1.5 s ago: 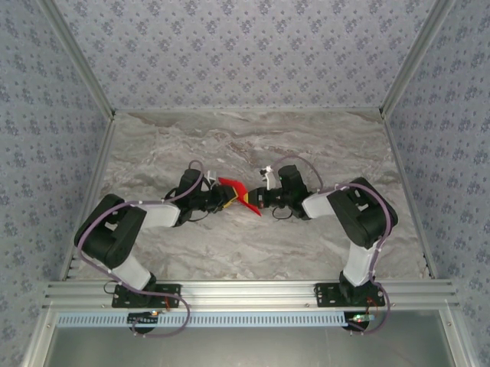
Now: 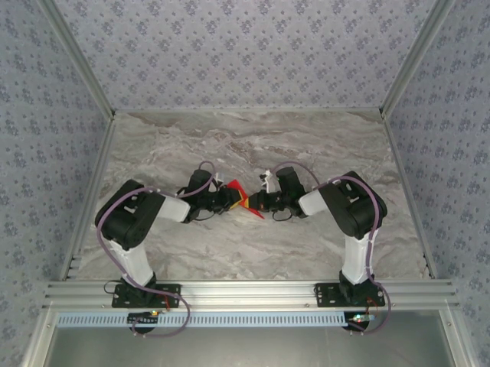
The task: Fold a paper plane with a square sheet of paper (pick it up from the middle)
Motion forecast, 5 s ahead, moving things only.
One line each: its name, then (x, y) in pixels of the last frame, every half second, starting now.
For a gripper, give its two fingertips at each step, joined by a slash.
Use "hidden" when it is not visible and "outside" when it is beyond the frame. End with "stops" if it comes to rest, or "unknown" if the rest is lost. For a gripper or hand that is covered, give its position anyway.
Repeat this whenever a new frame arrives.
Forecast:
red folded paper plane: (241, 196) (241, 194) (241, 191) (241, 190) (241, 189) (241, 186) (239, 184) (235, 189) (236, 193) stops
robot's right gripper: (245, 204)/(245, 204) (244, 205)/(247, 205) (251, 211)/(256, 210) (249, 211)/(254, 208) (247, 211)/(253, 206) (252, 206)/(252, 206) (249, 199)/(249, 199) (247, 206)/(247, 206) (245, 208)/(245, 208) (245, 211)/(245, 211) (245, 212)/(245, 212)

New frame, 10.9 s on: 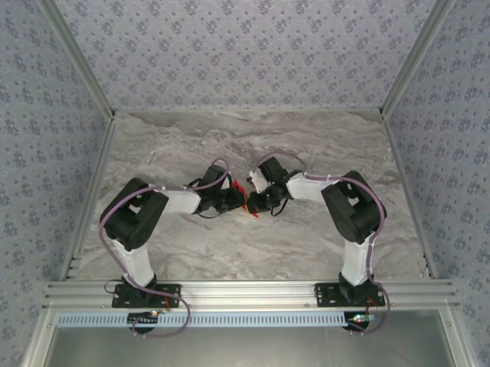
robot's left gripper: (243, 203)/(244, 202) (236, 200)/(237, 199) (222, 193)/(223, 193) (205, 185)/(205, 184) (234, 191)/(235, 191) (229, 192)/(230, 191) (206, 183)/(206, 183) (230, 189)/(231, 189) (235, 195)/(236, 194) stops

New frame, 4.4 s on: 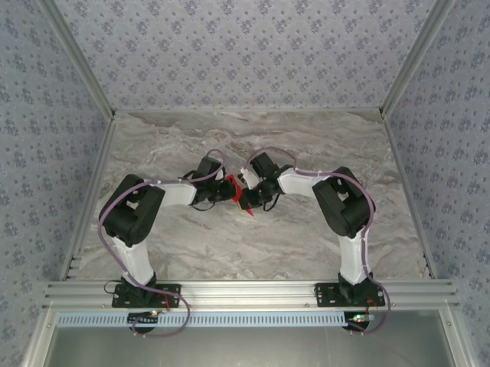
robot's left gripper: (234, 192)/(234, 192) (234, 192)/(234, 192) (234, 192)/(234, 192) (234, 191)/(234, 191) (234, 190)/(234, 190) (234, 190)/(234, 190) (216, 182)/(220, 181) (198, 178)/(205, 173) (204, 186)/(228, 179) (226, 188)/(250, 185) (224, 194)/(242, 191)
robot's right gripper: (240, 207)/(240, 207) (246, 209)/(246, 209) (250, 211)/(250, 211) (256, 217)/(256, 217) (248, 207)/(248, 207) (245, 205)/(245, 205) (246, 206)/(246, 206) (246, 210)/(248, 209) (271, 191)/(292, 192) (282, 195)/(305, 197) (282, 193)/(305, 196)

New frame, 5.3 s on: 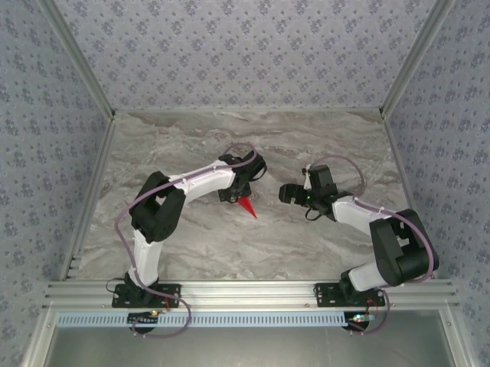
red folded paper plane: (237, 193) (237, 193) (240, 194) (243, 194) (242, 195) (242, 195) (242, 196) (242, 196) (243, 196) (244, 195) (251, 194)
robot's left gripper: (226, 196)/(237, 193) (232, 189)/(232, 189) (236, 184)/(236, 184) (236, 195)/(236, 195) (234, 198)/(234, 198) (234, 198)/(234, 198) (233, 198)/(233, 198) (233, 198)/(234, 198) (225, 193)/(232, 189) (195, 193)/(214, 182) (185, 200)/(207, 188)
robot's right gripper: (282, 193)/(304, 196) (282, 194)/(303, 198) (278, 187)/(297, 191) (255, 190)/(266, 190) (237, 196)/(246, 195) (243, 199)/(255, 198) (241, 202)/(250, 201) (241, 207)/(251, 206) (245, 207)/(251, 207) (243, 203)/(247, 202) (257, 198)/(258, 198)

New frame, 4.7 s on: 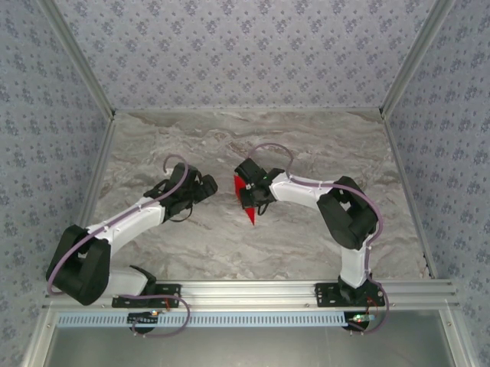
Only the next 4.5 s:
red folded paper plane: (245, 195) (256, 193) (256, 193) (256, 193) (260, 172) (263, 160) stops
robot's left gripper: (188, 198)/(210, 185) (184, 202)/(207, 189) (184, 203)/(207, 190) (184, 203)/(207, 190) (184, 203)/(207, 191) (183, 204)/(206, 192) (175, 197)/(200, 185) (130, 180)/(156, 167) (120, 191)/(147, 181) (137, 179)/(163, 176)
robot's right gripper: (248, 201)/(249, 201) (258, 197)/(261, 197) (258, 200)/(262, 200) (258, 201)/(261, 200) (262, 175)/(262, 175) (265, 169)/(266, 169) (261, 169)/(269, 169) (302, 136)/(330, 143) (338, 183)/(365, 191) (331, 176)/(357, 179)

